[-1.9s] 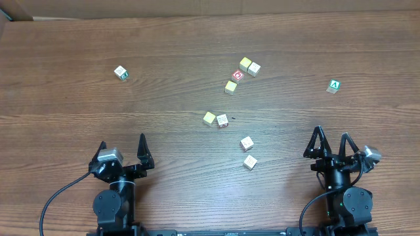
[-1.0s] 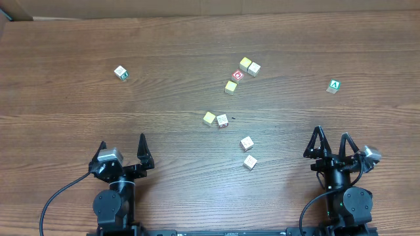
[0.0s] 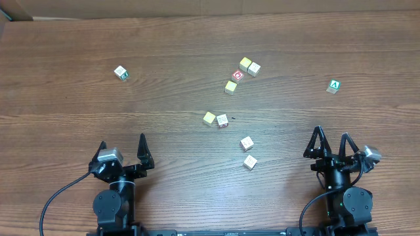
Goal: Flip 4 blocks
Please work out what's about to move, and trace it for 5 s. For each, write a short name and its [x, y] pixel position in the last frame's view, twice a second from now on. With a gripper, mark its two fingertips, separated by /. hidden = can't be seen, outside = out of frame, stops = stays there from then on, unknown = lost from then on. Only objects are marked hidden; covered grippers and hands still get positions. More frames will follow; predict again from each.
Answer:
white block with hammer picture: [250, 162] [250, 162] [250, 162] [250, 162] [250, 162] [250, 162] hidden [249, 163] hidden hidden [240, 193]
robot's left gripper: [107, 143]/[140, 136] [106, 142]/[140, 135] [123, 141]/[155, 140] [128, 122]/[161, 118] [154, 116]/[185, 114] stops
robot's right gripper: [318, 128]/[344, 135] [318, 127]/[343, 133] [294, 136]/[324, 132] [272, 127]/[299, 129] [248, 155]/[278, 158] [226, 164]/[255, 166] [238, 164]/[259, 171] [243, 158]/[259, 166] [246, 160]/[254, 163] [256, 172]/[266, 173] [244, 189]/[255, 188]

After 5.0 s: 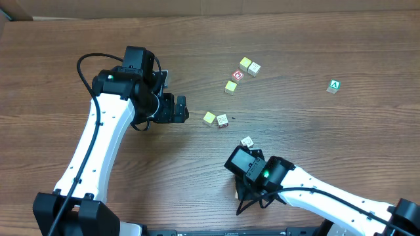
white block with hammer picture: [240, 193] [236, 195] hidden hidden hidden [238, 195] [248, 194] stops
robot's right gripper: [244, 189]/[255, 188] [245, 186]/[256, 185] [230, 201]/[242, 198] [225, 198]/[244, 209] [228, 194]/[238, 203] [237, 189]/[248, 192] [246, 184]/[257, 184] [246, 184]/[267, 183] [234, 186]/[258, 198] [240, 190]/[256, 200] [244, 186]/[254, 188]

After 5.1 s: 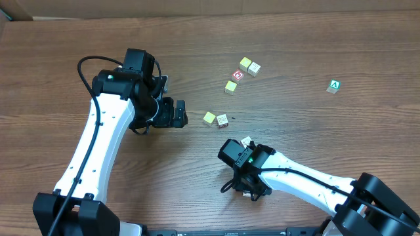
robot's left gripper: [153, 123]/[185, 121] [153, 124]/[185, 122] [153, 124]/[185, 122] [153, 124]/[185, 122] [156, 123]/[184, 121] [195, 129]/[213, 129] [233, 140]/[254, 137] [237, 147]/[255, 139] [242, 150]/[247, 148] [213, 151]/[218, 150] [225, 173]/[231, 173]
robot's right gripper: [244, 185]/[255, 187] [245, 180]/[256, 180] [243, 180]/[260, 179] [237, 147]/[261, 149] [252, 132]/[274, 131] [289, 125]/[310, 135] [287, 129]/[310, 140] [287, 130]/[310, 141] stops

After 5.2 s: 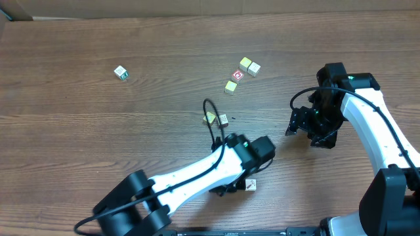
robot's left gripper: [216, 187]/[221, 187] [230, 200]/[235, 200] [230, 199]/[236, 198] [228, 198]/[243, 196] [226, 187]/[240, 184] [217, 182]/[225, 179] [198, 191]/[198, 191] [216, 205]/[216, 205] [228, 204]/[228, 204] [224, 193]/[224, 193] [226, 192]/[226, 192]

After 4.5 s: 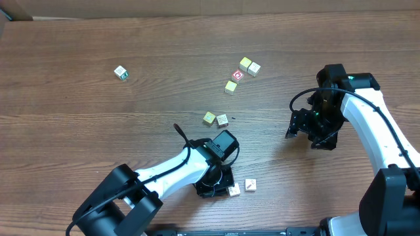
white picture block: [234, 190] [236, 190] [239, 189] [240, 189] [240, 188] hidden hidden hidden hidden hidden [241, 184]
robot's left gripper: [224, 193]/[224, 193] [226, 192]/[226, 192] [230, 189]/[230, 189] [225, 195]/[225, 195] [233, 213]/[233, 213] [241, 208]/[241, 208] [240, 206]/[240, 206] [241, 203]/[241, 203] [241, 201]/[241, 201] [236, 209]/[237, 209] [209, 196]/[214, 194]

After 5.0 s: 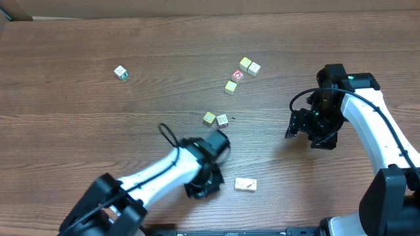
robot's left gripper: [209, 196]/[214, 194] [192, 151]/[205, 147] [196, 128]/[223, 130] [202, 114]/[219, 121] [202, 119]/[213, 124] [208, 114]/[210, 115] [204, 128]/[206, 129] [213, 169]/[214, 169] [222, 189]/[224, 189] [225, 184]/[227, 183] [225, 183]/[227, 183]

